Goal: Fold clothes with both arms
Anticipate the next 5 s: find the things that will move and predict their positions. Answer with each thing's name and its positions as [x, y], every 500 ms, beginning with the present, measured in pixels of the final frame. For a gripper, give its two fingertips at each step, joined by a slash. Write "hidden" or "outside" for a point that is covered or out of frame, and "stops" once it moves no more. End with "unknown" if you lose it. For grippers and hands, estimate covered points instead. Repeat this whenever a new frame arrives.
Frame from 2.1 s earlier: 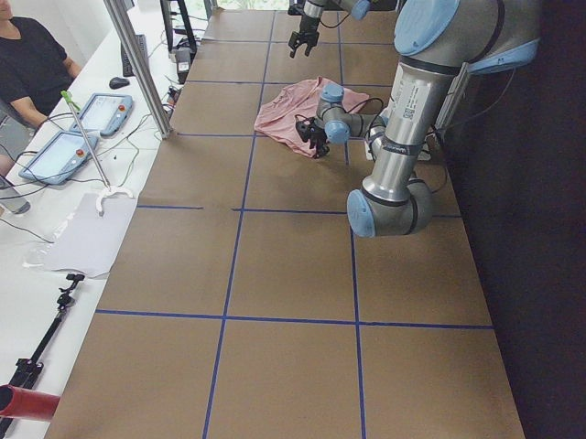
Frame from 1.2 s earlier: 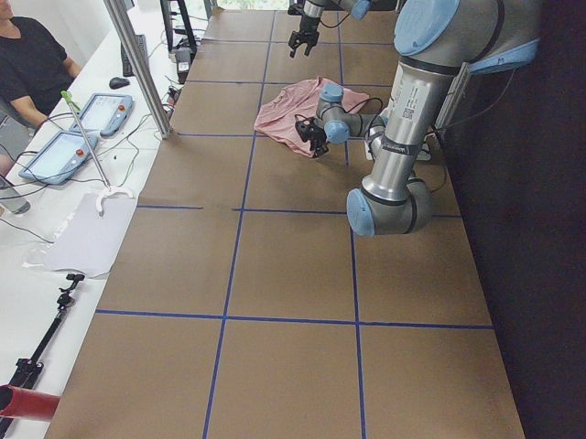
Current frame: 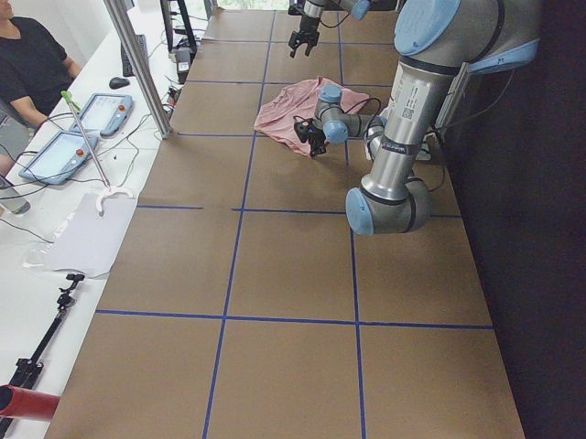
pink shirt: [302, 114] [296, 124] [289, 133] [282, 140] [274, 142] [271, 142] stops
robot's left gripper: [312, 155]/[312, 155] [291, 154]/[291, 153] [249, 164]/[249, 164] [215, 163]/[215, 162] [207, 157]/[207, 157] [210, 160]/[210, 155] [216, 164]/[217, 156] stops
robot's right gripper: [292, 59]/[306, 58] [292, 59]/[306, 58] [292, 59]/[305, 58] [289, 61]/[303, 60] [290, 68]/[303, 67] [295, 97]/[305, 90] [310, 121]/[310, 109] [317, 129]/[312, 117] [319, 131]/[313, 117] [316, 119]/[310, 106] [317, 112]/[312, 98]

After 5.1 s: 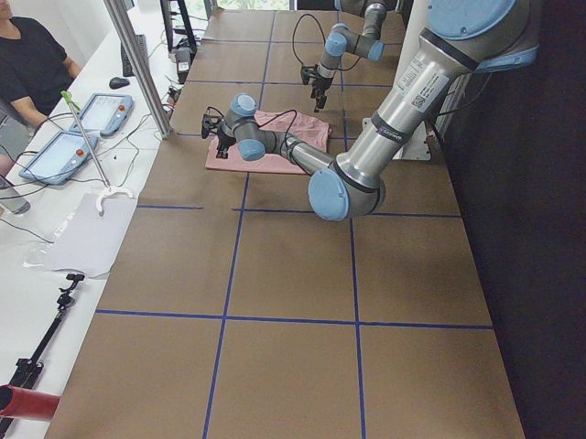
robot's left gripper: [219, 159]/[220, 151] [221, 162]/[222, 155] [222, 162]/[222, 154] [222, 160]/[223, 153] [222, 160]/[223, 153] [223, 159]/[223, 151] [266, 153]/[264, 145] [310, 158]/[306, 150] [329, 172]/[324, 164] [333, 173]/[328, 166] [333, 168]/[332, 167]
robot's right gripper: [316, 113]/[313, 100] [320, 119]/[327, 111] [319, 122]/[328, 117] [316, 128]/[325, 123] [318, 128]/[322, 126] [320, 125]/[320, 124] [324, 120]/[324, 120] [325, 116]/[325, 116] stops

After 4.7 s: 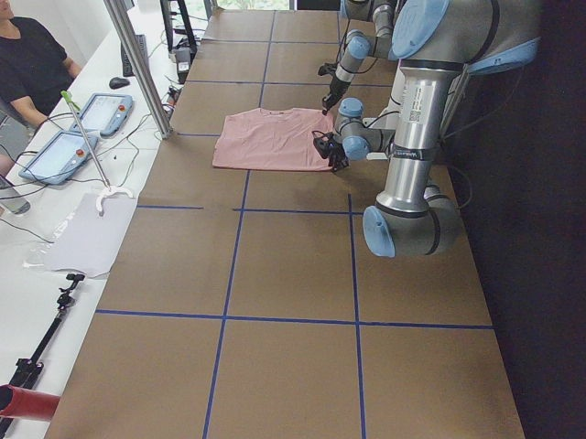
pink shirt: [275, 140] [277, 138] [278, 137] [276, 137] [271, 139] [266, 140] stops
robot's left gripper: [334, 172]/[330, 166] [333, 164]/[333, 164] [341, 141]/[340, 140] [306, 130]/[306, 129] [270, 136]/[270, 136] [251, 140]/[251, 140] [241, 148]/[241, 148] [215, 159]/[214, 154] [224, 144]/[223, 138] [262, 141]/[262, 141] [264, 143]/[264, 143]
robot's right gripper: [324, 115]/[324, 115] [324, 114]/[325, 114] [331, 103]/[331, 103] [305, 96]/[305, 95] [276, 95]/[276, 95] [265, 101]/[265, 100] [254, 107]/[255, 107] [224, 111]/[235, 108] [233, 106]/[247, 103] [249, 106]/[261, 102] [254, 99]/[266, 96]

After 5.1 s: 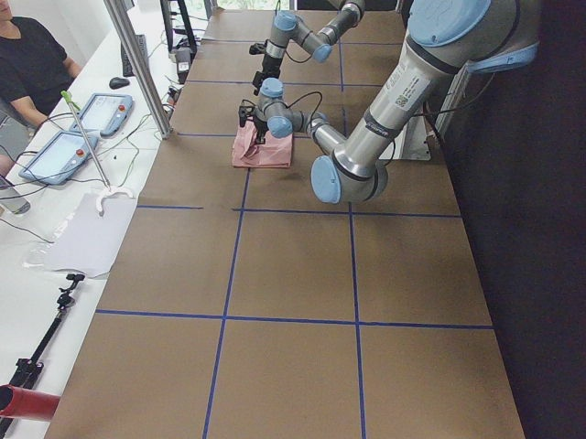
robot's left gripper: [259, 144]/[259, 144] [232, 146]/[232, 146] [210, 142]/[210, 142] [204, 144]/[204, 143] [207, 144]/[207, 144] [208, 142]/[208, 141] [208, 144]/[208, 144] [210, 148]/[210, 148] [237, 141]/[237, 141] [263, 139]/[263, 139] [252, 144]/[252, 144]
robot's right gripper: [256, 97]/[268, 94] [258, 95]/[270, 92] [266, 102]/[277, 98] [279, 123]/[289, 119] [271, 131]/[272, 131] [264, 132]/[264, 132] [250, 130]/[250, 130] [232, 123]/[232, 123] [217, 104]/[217, 104] [222, 75]/[223, 75] [227, 62]/[238, 59]

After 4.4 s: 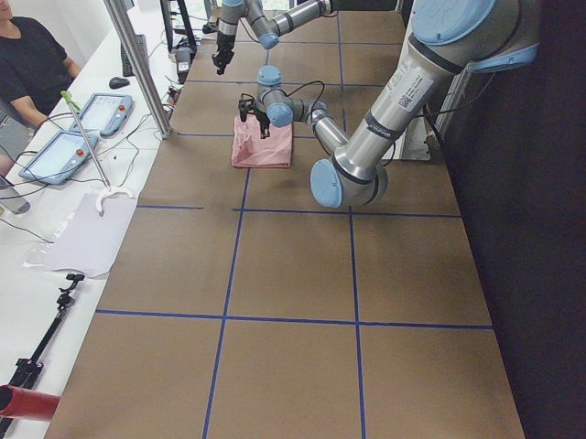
robot's left gripper: [263, 139]/[263, 138] [254, 143]/[254, 143] [220, 151]/[220, 150] [194, 164]/[194, 164] [190, 193]/[191, 192] [203, 228]/[204, 225] [251, 283]/[255, 271] [258, 297]/[268, 267] [254, 295]/[265, 265] [256, 302]/[266, 271] [258, 319]/[265, 286]
robot's right gripper: [221, 77]/[221, 77] [227, 63]/[237, 60] [231, 60]/[242, 58] [232, 53]/[242, 50] [237, 33]/[242, 27] [254, 14]/[255, 7] [269, 16]/[269, 9] [279, 18]/[279, 10] [285, 15]/[285, 7] [291, 15]/[291, 7] [292, 14]/[291, 7]

